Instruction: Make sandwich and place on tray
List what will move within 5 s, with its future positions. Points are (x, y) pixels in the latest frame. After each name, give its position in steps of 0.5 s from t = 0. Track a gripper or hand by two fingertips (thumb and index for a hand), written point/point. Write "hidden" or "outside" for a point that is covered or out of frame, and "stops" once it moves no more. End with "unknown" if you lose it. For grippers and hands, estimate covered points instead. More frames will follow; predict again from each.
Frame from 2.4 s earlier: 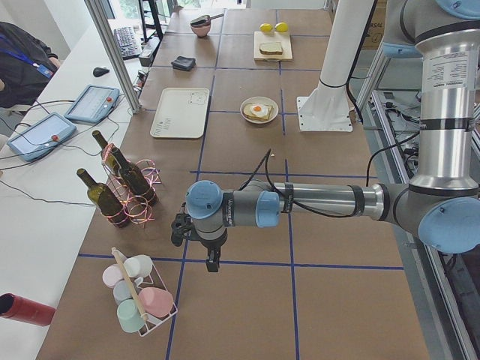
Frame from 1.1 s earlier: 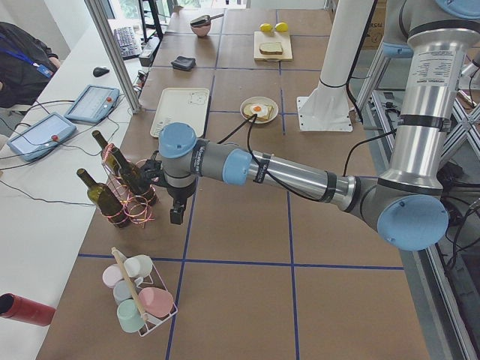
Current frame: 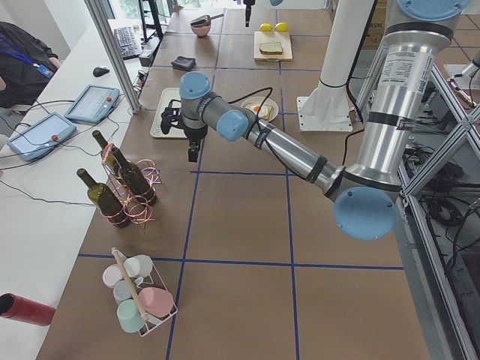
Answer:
plain bread slice: (271, 48) (271, 48) (271, 48) (271, 48) (271, 48) (271, 48) (271, 48) (271, 48) (265, 52) (257, 59) (249, 65)
person's hand: outside outside outside outside (10, 60)/(14, 58) (30, 59)/(35, 58) (55, 59)/(60, 56) (79, 58)/(86, 55) (89, 62)/(96, 58) (94, 67)/(101, 64) (98, 73)/(106, 69)
robot's left gripper: (194, 161)/(198, 141) (200, 154)/(203, 134) (202, 152)/(205, 132) (201, 151)/(205, 131) (201, 150)/(204, 130) (201, 151)/(205, 131) (201, 151)/(205, 131) (201, 152)/(204, 132) stops
robot's right gripper: (248, 28)/(248, 23) (262, 31)/(261, 26) (264, 37)/(263, 32) (265, 44)/(265, 38) (268, 46)/(268, 40) (272, 46)/(271, 41) (271, 48)/(271, 44) (271, 47)/(271, 46) (270, 46)/(270, 45) (263, 42)/(263, 42) (248, 52)/(248, 52)

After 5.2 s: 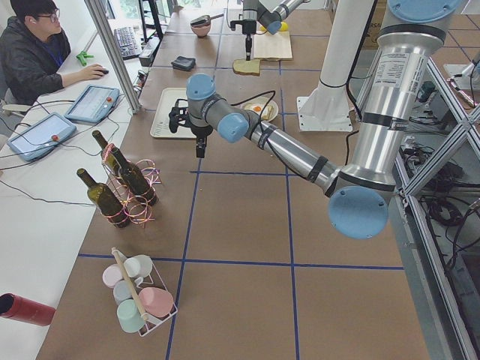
plain bread slice: (246, 67) (252, 83) (258, 100) (259, 105) stops
robot's left gripper: (201, 156)/(204, 136) (202, 158)/(204, 138) (202, 160)/(204, 140) (200, 162)/(203, 142) (202, 153)/(204, 134) (217, 135)/(217, 117) (237, 126)/(236, 112) (250, 127)/(250, 116) (259, 128)/(258, 119) (262, 127)/(261, 120) (262, 124)/(261, 123)
robot's right gripper: (248, 62)/(248, 62) (259, 88)/(260, 88) (262, 97)/(262, 97) (258, 99)/(258, 98) (246, 87)/(249, 83) (236, 66)/(238, 58) (231, 44)/(231, 36) (233, 34)/(231, 26) (234, 30)/(233, 23) stops

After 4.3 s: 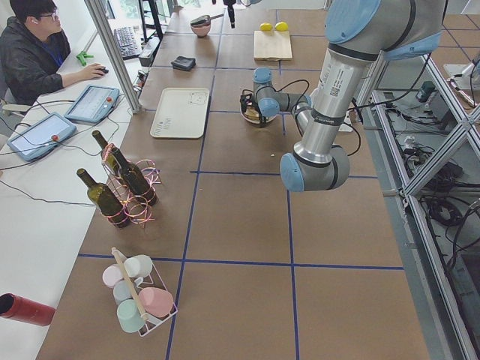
plain bread slice: (259, 105) (259, 105) (256, 103) (245, 98) (223, 99) (201, 99) (182, 99) (179, 101) stops
white plate with egg toast: (259, 110) (259, 110) (256, 107) (246, 102) (225, 102) (203, 103) (184, 103) (182, 106) (184, 109) stops
robot's left gripper: (262, 127)/(261, 120) (262, 126)/(261, 122) (259, 120)/(259, 119) (253, 114)/(252, 113) (241, 108)/(240, 108) (220, 111)/(220, 111) (200, 111)/(200, 110) (197, 113)/(197, 113) (199, 116)/(198, 115) (206, 121)/(196, 110) (214, 126)/(207, 111)

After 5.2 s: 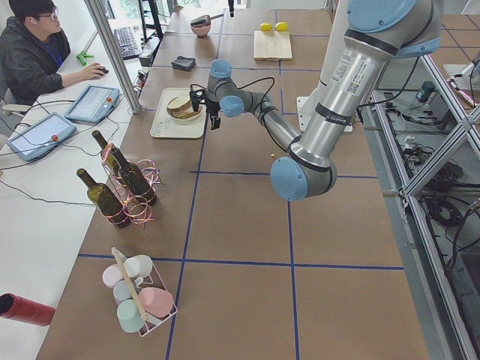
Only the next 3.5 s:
robot's left gripper: (212, 130)/(208, 114) (193, 148)/(197, 132) (179, 182)/(189, 165) (190, 225)/(200, 203) (204, 254)/(211, 228) (208, 257)/(214, 231) (211, 259)/(216, 233) (212, 260)/(217, 234)
robot's right gripper: (233, 18)/(232, 11) (234, 9)/(232, 2) (235, 4)/outside (234, 4)/outside (238, 4)/outside (239, 5)/outside stops

